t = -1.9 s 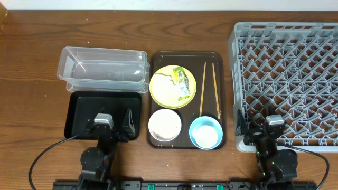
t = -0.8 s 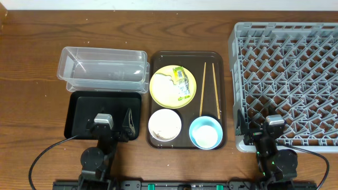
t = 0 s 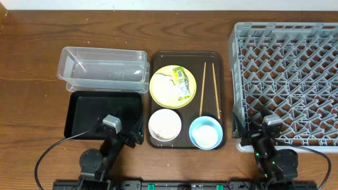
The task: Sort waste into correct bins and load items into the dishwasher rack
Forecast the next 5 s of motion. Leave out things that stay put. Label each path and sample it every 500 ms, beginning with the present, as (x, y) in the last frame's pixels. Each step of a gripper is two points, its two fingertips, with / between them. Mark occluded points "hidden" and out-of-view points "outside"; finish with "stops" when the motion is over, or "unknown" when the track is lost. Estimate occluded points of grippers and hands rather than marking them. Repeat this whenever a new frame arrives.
white cup: (206, 136) (206, 136) (206, 136) (206, 136) (206, 139) (197, 119) (187, 109) (184, 109) (191, 105) (275, 111) (290, 119)
robot's left gripper: (124, 107)/(145, 118) (126, 106)/(147, 112) (155, 113)/(172, 119) (190, 131)/(203, 140) (198, 134)/(201, 136) (190, 121)/(191, 121) (167, 106)/(167, 107) (167, 113)/(167, 113) (167, 108)/(167, 115) (156, 109)/(165, 111) (150, 110)/(162, 113)
robot's right gripper: (233, 114)/(258, 108) (239, 108)/(267, 103) (227, 99)/(251, 94) (229, 96)/(253, 95) (229, 99)/(253, 98) (229, 99)/(253, 100) (204, 115)/(215, 93) (188, 127)/(187, 103) (196, 114)/(197, 99) (268, 116)/(282, 123) (286, 119)/(300, 129)

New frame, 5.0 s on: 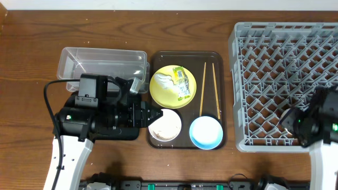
pale pink bowl: (165, 125) (165, 125) (165, 125) (164, 124) (162, 121) (153, 113) (133, 102) (130, 99) (126, 104) (123, 105) (133, 113)
rice leftovers: (165, 127) (165, 127) (165, 127) (165, 127) hidden hidden hidden (121, 118) (118, 119) (117, 117) (117, 117)
robot's left gripper: (150, 110)/(162, 113) (148, 113)/(160, 115) (164, 119)/(178, 125) (180, 124)/(189, 127) (180, 124)/(180, 124) (171, 107)/(171, 107) (138, 97)/(138, 97) (129, 91)/(129, 91) (123, 95)/(123, 95) (119, 97)/(119, 97) (131, 108)/(131, 108)
robot's right gripper: (286, 119)/(300, 129) (281, 101)/(302, 119) (249, 89)/(268, 97) (240, 95)/(260, 100) stops

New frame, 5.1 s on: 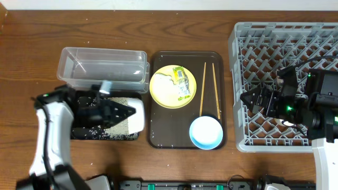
pale pink bowl: (135, 116) (153, 123) (164, 129) stops
crumpled white napkin: (165, 82) (165, 82) (165, 82) hidden hidden hidden hidden (119, 69) (119, 77) stops
robot's left gripper: (137, 110)/(137, 110) (170, 122)/(171, 122) (168, 117)/(182, 120) (164, 85)/(180, 90) (161, 83)/(176, 87) (166, 89)/(167, 89) (133, 61)/(141, 61) (167, 71)/(182, 75) (180, 86)/(185, 88) (177, 73)/(184, 75) (174, 89)/(183, 92)

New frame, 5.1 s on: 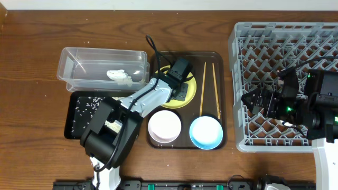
robot's left gripper: (176, 90)/(180, 91) (155, 70)/(156, 70) (124, 69)/(141, 68) (187, 94)/(200, 101) (190, 102)/(201, 110) (191, 96)/(203, 103) (150, 88)/(174, 99) (134, 91)/(161, 102) (96, 80)/(124, 81) (95, 100)/(120, 101) (103, 107)/(126, 109)

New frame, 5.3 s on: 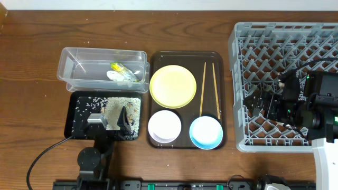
wooden chopstick: (216, 91) (216, 91) (216, 91) (216, 91) (216, 91) (215, 91) (216, 84) (233, 67) (245, 76) hidden (245, 84)
robot's right gripper: (244, 100)/(268, 107) (245, 96)/(269, 102) (234, 88)/(255, 92) (197, 94)/(219, 92) (200, 89)/(214, 90) (207, 94)/(218, 95) (213, 98)/(213, 98) (239, 74)/(239, 74) (243, 81)/(252, 81) (201, 84)/(210, 83) (204, 92)/(207, 92)

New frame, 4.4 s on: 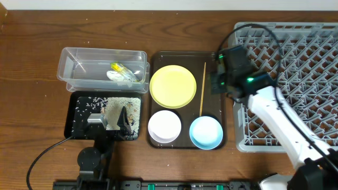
wooden chopstick: (203, 89) (203, 89) (208, 88) (242, 76) (247, 79) (246, 84) stops
yellow plate: (173, 87) (173, 87) (173, 87) (173, 87) (173, 87) (173, 87) (173, 89) (218, 59) (293, 45) (300, 36) (292, 39)
robot's right gripper: (208, 81)/(218, 80) (202, 92)/(207, 92) (208, 89)/(208, 89) (247, 75)/(247, 75) (234, 78)/(243, 78) (188, 83)/(200, 83) (194, 93)/(194, 93) (237, 62)/(237, 62) (326, 62)/(326, 62) (312, 49)/(312, 49) (307, 44)/(308, 44)

